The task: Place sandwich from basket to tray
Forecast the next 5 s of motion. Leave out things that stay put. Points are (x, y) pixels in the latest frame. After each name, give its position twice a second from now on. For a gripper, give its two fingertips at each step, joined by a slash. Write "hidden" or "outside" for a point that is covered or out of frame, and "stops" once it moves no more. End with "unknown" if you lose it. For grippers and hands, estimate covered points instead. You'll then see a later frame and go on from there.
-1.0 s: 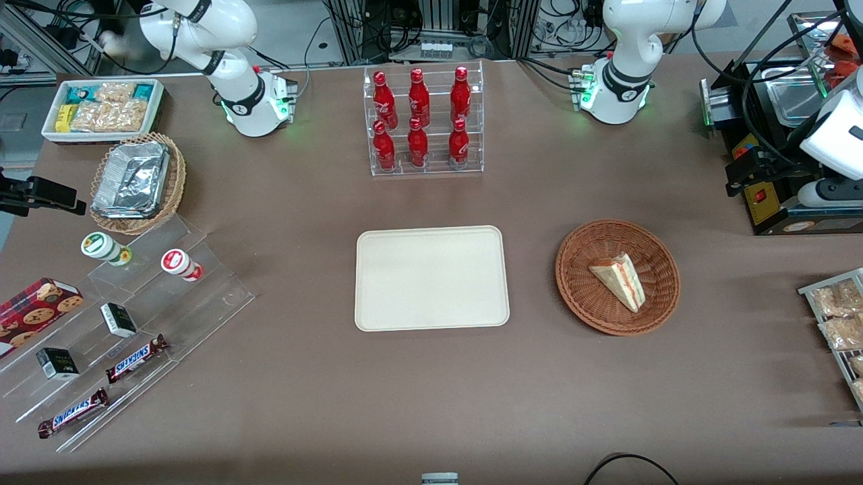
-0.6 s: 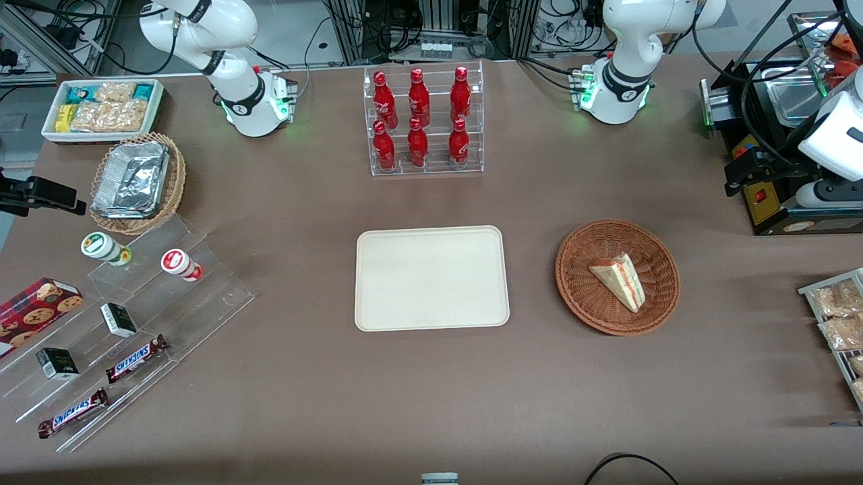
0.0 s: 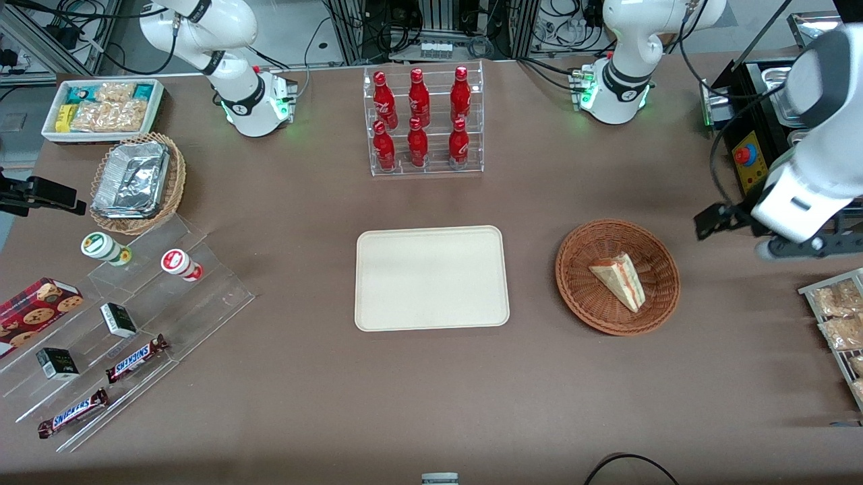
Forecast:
triangular sandwich: (619, 280) (619, 280) (619, 280) (619, 280) (619, 280) (619, 280) (600, 282) (570, 285) (524, 284) (446, 276) (429, 276)
gripper: (701, 235)/(752, 231) (649, 276)/(687, 258) (630, 276)/(659, 255) (607, 272)/(636, 251) (605, 276)/(633, 256) (602, 278)/(625, 262) (612, 273)/(622, 267) (606, 264)/(614, 260) (512, 261)/(520, 260) (436, 256)/(444, 256) (429, 261)/(436, 261)

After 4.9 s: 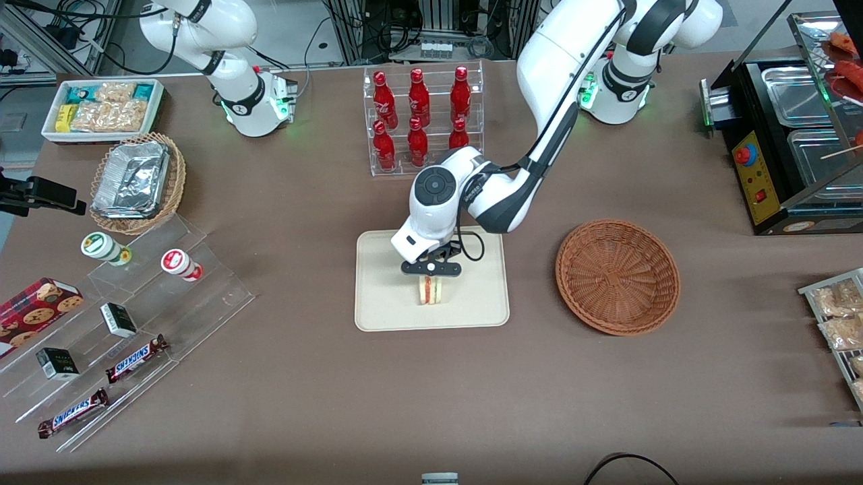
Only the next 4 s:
gripper: (428, 260)/(435, 260) (424, 261)/(431, 262) (419, 258)/(452, 258) (487, 263)/(531, 253) (626, 240)/(679, 231) (729, 212)/(787, 211) (753, 203)/(811, 205) (726, 203)/(784, 208) (730, 202)/(788, 204)

